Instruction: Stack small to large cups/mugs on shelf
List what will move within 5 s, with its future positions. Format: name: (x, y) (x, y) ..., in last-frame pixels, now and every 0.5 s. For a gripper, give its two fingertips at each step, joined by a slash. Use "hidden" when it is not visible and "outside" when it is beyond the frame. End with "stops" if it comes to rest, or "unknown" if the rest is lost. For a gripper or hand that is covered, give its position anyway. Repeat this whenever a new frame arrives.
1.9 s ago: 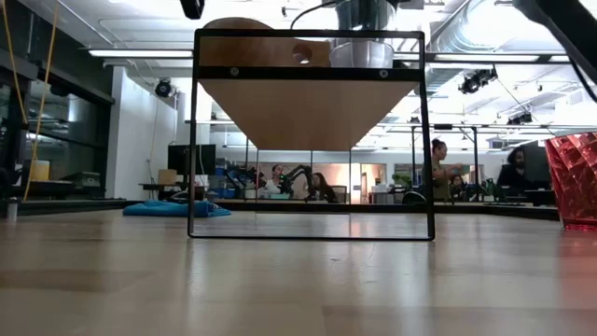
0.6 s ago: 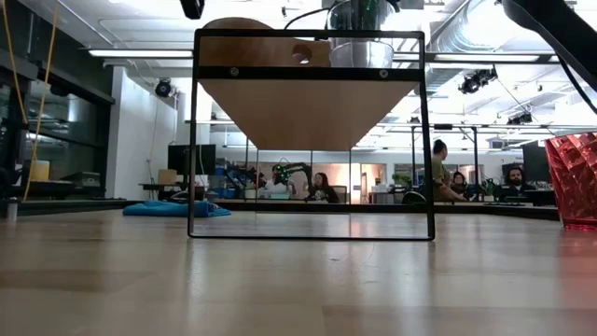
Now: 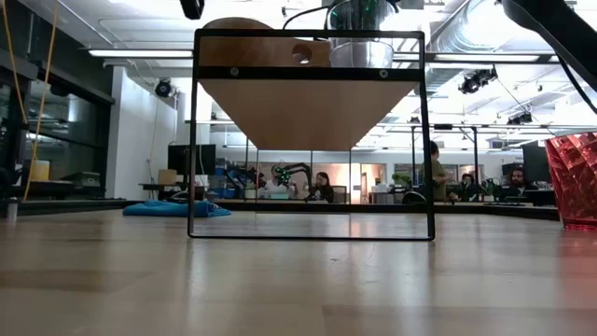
robot's right gripper: (346, 103)/(346, 103) (351, 104)/(351, 104) (350, 108)/(350, 108) (344, 107)/(350, 109) (330, 103)/(340, 108) (325, 95)/(335, 102) (333, 80)/(342, 87) (388, 20)/(393, 29) (425, 14)/(426, 30) outside/(410, 16) (423, 19)/(421, 37)

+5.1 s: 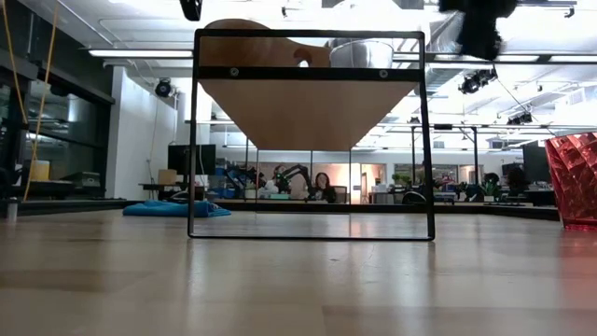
red textured cup: (586, 181) (586, 181) (586, 181) (583, 178) (578, 174) hidden hidden hidden (431, 50) (464, 136) (487, 177)
robot's right gripper: (450, 40)/(450, 57) outside outside outside (557, 101)/(557, 101) (398, 24)/(398, 24) (353, 58)/(353, 58) (354, 58)/(354, 58) (410, 31)/(410, 31) (453, 127)/(453, 127) (472, 172)/(472, 172)

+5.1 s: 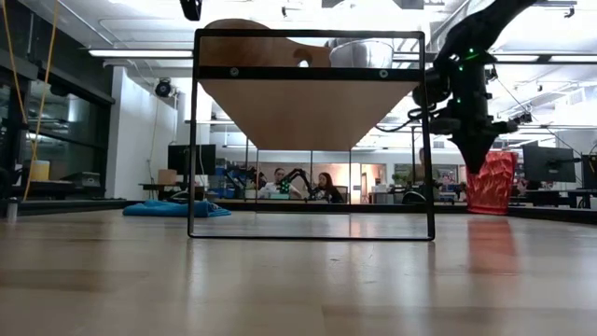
robot's right gripper: (473, 172)/(473, 172) (472, 176)/(474, 176) (467, 176)/(480, 176) (419, 103)/(433, 108) outside/(361, 3) outside/(354, 8) (330, 83)/(342, 92) (335, 96)/(347, 103) (341, 100)/(346, 103) (345, 97)/(345, 97) (345, 68)/(345, 68)

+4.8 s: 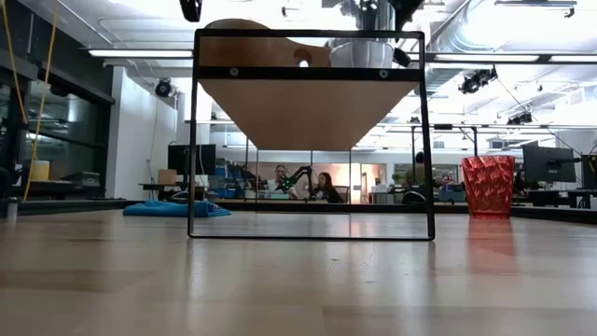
robot's right gripper: (351, 75)/(351, 75) (349, 70)/(349, 70) (342, 80)/(342, 80) (342, 79)/(342, 79) (341, 78)/(341, 78) (339, 76)/(344, 80) (344, 55)/(349, 60) (364, 3)/(365, 10) outside outside (409, 89)/(415, 93)

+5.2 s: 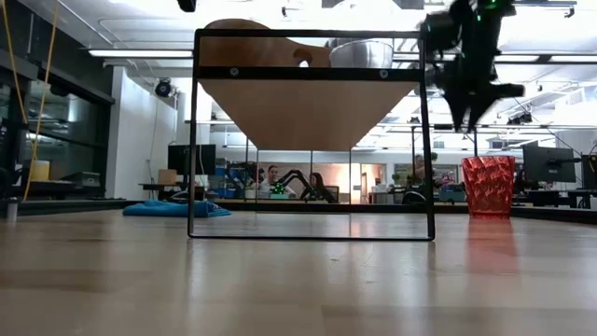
red textured cup: (489, 186) (489, 186) (489, 186) (479, 162) (453, 104) (427, 45) (382, 0) hidden hidden (364, 14) hidden
robot's right gripper: (455, 130)/(464, 132) (500, 126)/(529, 123) (501, 155)/(532, 155) (499, 172)/(525, 175) (507, 170)/(508, 170) (449, 52)/(449, 53) outside outside outside (369, 43)/(369, 43) (356, 88)/(356, 88)

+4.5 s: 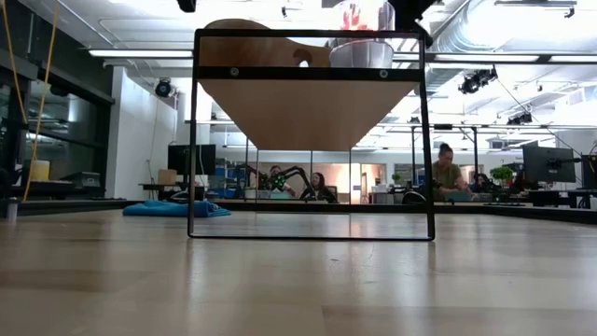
robot's right gripper: (369, 43)/(369, 43) (356, 88)/(356, 88) (352, 98)/(352, 98) (350, 101)/(350, 101) (342, 98)/(348, 101) (335, 94)/(341, 98) (339, 81)/(344, 84) (372, 90)/(373, 90) (352, 94)/(352, 94) (348, 91)/(348, 91) (382, 34)/(382, 34)

